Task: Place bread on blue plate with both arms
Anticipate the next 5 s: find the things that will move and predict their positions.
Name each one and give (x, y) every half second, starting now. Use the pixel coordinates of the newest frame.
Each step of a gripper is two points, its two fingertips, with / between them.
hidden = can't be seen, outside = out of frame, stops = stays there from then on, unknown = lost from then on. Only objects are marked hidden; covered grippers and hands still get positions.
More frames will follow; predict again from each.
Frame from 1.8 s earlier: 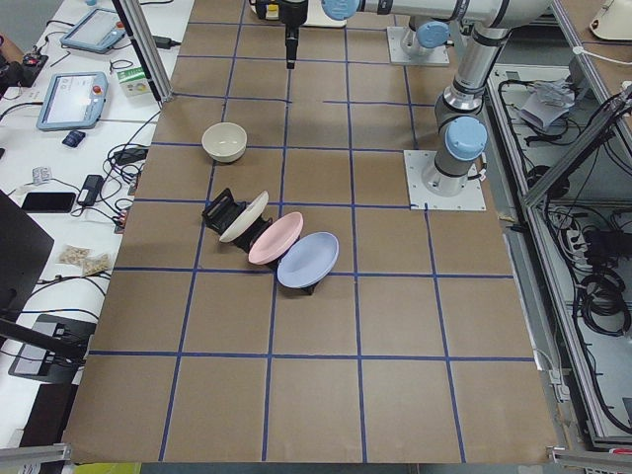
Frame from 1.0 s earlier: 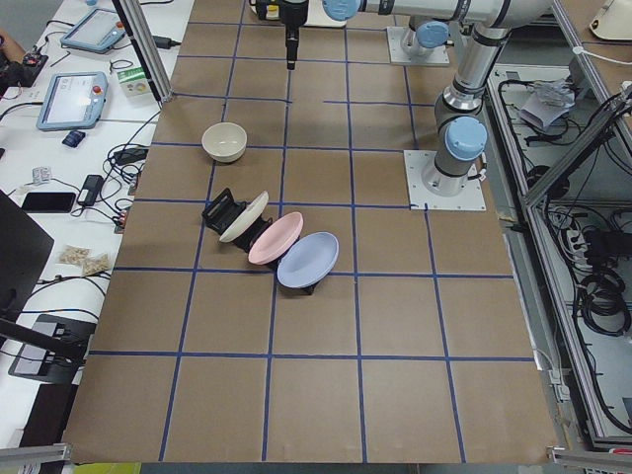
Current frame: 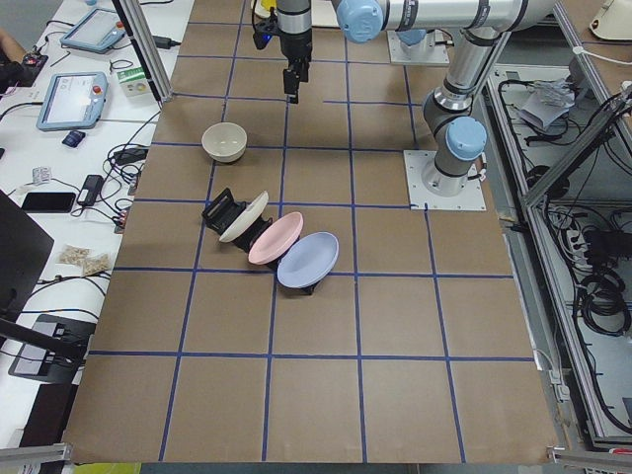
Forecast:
robot's left gripper: (295, 105)/(305, 85) (310, 168)/(323, 144) (326, 225)/(340, 198) (331, 246)/(351, 221) (333, 257)/(359, 237) (322, 261)/(354, 252) (311, 264)/(343, 266) (318, 259)/(347, 268) (319, 266)/(347, 276) (327, 271)/(341, 276) (333, 273)/(333, 273)

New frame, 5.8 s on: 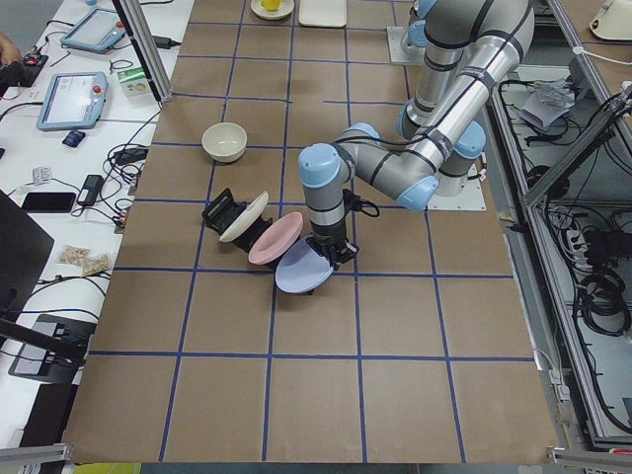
blue plate: (305, 264) (298, 233) (290, 202) (284, 169) (280, 132) (277, 103) (281, 98) (285, 95) stops
yellow ridged bread: hidden hidden hidden hidden hidden (315, 1) (314, 2) (311, 5) (302, 15) (295, 32) (288, 53)
robot's left gripper: (336, 268)/(336, 268) (340, 261)/(340, 261) (332, 224)/(332, 224) (314, 175)/(314, 175) (302, 132)/(302, 132) (305, 113)/(305, 113) (307, 106)/(307, 106) (307, 107)/(307, 107) (308, 105)/(308, 105) (297, 92)/(314, 102) (284, 69)/(307, 79)
robot's right gripper: outside outside outside outside (311, 2)/(311, 0) (310, 3)/(310, 2) (310, 5)/(310, 3) (309, 7)/(309, 5) (299, 18)/(299, 17) (292, 33)/(292, 31) (281, 55)/(281, 54)

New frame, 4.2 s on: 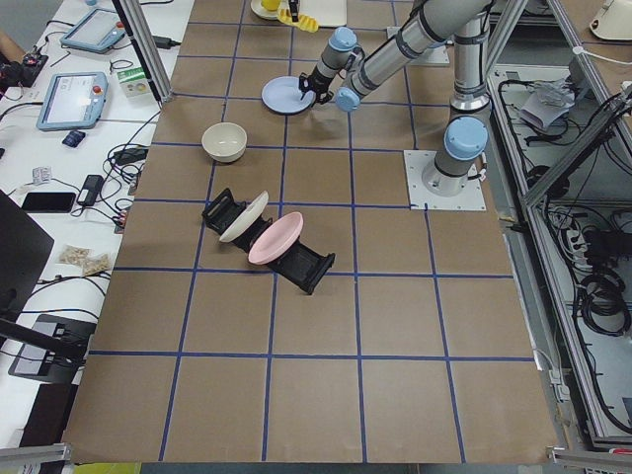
yellow ridged bread: (298, 20) (292, 41) (285, 63) (287, 76) (291, 87) (294, 95) stops
robot's left gripper: (304, 101)/(311, 106) (291, 83)/(312, 95) (281, 60)/(306, 67) (289, 51)/(317, 55) (290, 55)/(317, 51) (283, 58)/(299, 45) (277, 65)/(288, 49) (289, 70)/(290, 51) stops
robot's right gripper: (297, 24)/(297, 23) (286, 41)/(286, 39) (282, 67)/(282, 65) (289, 85)/(289, 84) (292, 96)/(292, 95) (293, 99)/(294, 94) (288, 93)/(289, 79) (277, 53)/(281, 41) (290, 2)/outside outside outside

